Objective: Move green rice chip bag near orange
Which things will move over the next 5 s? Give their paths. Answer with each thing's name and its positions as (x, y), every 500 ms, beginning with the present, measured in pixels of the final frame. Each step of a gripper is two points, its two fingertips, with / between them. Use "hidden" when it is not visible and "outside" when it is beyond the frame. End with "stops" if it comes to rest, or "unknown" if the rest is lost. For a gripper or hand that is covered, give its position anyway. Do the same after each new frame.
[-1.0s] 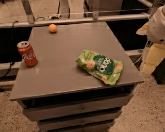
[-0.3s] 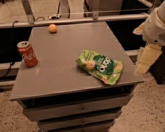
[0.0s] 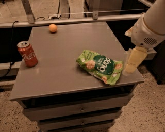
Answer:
green rice chip bag: (100, 67) (100, 67) (100, 67) (100, 67) (99, 67) (102, 61) (106, 51) (109, 43) (108, 42) (99, 34) (92, 28)
robot gripper with yellow fingers: (126, 74)/(125, 34) (113, 75)/(118, 41) (105, 76)/(113, 47) (100, 76)/(109, 53) (96, 72)/(104, 56) (100, 64)/(106, 53) (105, 53)/(110, 44) (108, 45)/(113, 35) (107, 45)/(112, 35) (99, 37)/(104, 28) (91, 31)/(95, 23)

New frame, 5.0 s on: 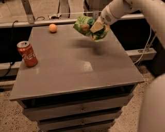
green rice chip bag: (92, 28) (86, 25) (80, 25) (76, 26) (73, 26) (72, 27) (70, 28) (70, 29) stops
robot gripper with yellow fingers: (91, 31)/(95, 23) (85, 28)/(89, 20) (79, 27)/(83, 20) (76, 28)/(80, 21) (73, 28)/(77, 21) (71, 29)/(75, 22) (69, 30)/(73, 23) (68, 33)/(73, 21) (66, 36)/(73, 19) (71, 31)/(79, 12) (84, 24)/(94, 5)

